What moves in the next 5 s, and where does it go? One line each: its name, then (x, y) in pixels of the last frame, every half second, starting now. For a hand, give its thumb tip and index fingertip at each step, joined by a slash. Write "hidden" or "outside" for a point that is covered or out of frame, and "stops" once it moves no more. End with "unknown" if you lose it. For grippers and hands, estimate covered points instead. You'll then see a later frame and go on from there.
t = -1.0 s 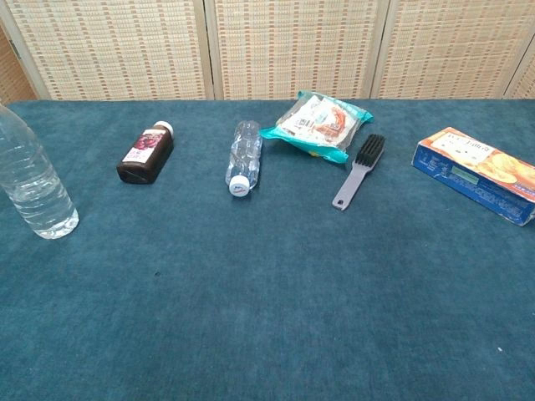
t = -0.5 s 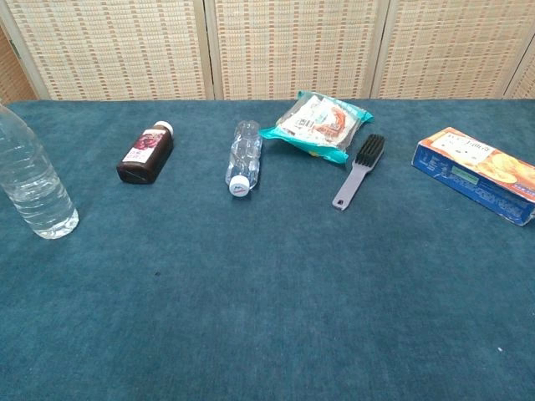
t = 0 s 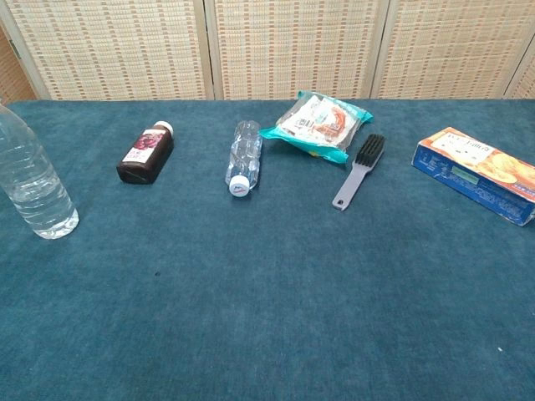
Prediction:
large clear water bottle: (28, 171) (31, 166) (32, 165) (33, 166) (29, 150) (0, 121) (23, 111) (7, 130) (0, 136) (26, 126) (0, 136)
left hand: outside outside (18, 159)/(17, 124) (31, 156)/(30, 124) (41, 133)/(47, 120) (16, 124)/(13, 94) (5, 68)/(12, 53) (1, 93)/(4, 81) (14, 134)/(13, 106) (15, 87)/(23, 78) (7, 107)/(8, 94)

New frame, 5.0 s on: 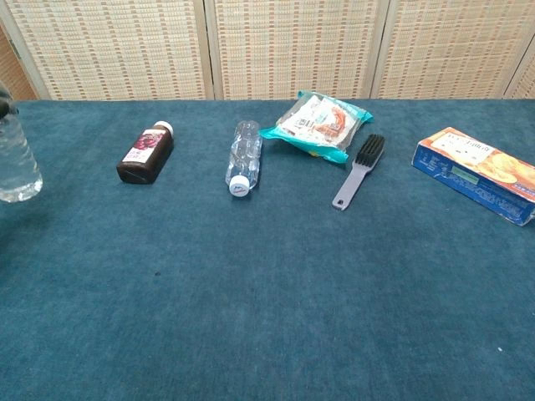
large clear water bottle: (0, 136) (8, 145) (5, 113) (21, 145) (30, 160) (26, 169) (23, 169) (21, 172) (17, 186) stops
left hand: (7, 107)/(8, 94) (15, 116)/(17, 105) (5, 77)/(8, 66) (33, 127)/(35, 115) (44, 149)/(40, 125) (35, 164)/(23, 122) (31, 168)/(27, 120) (38, 164)/(34, 115) (31, 160)/(28, 114) (25, 134)/(21, 88) (22, 105)/(13, 58)

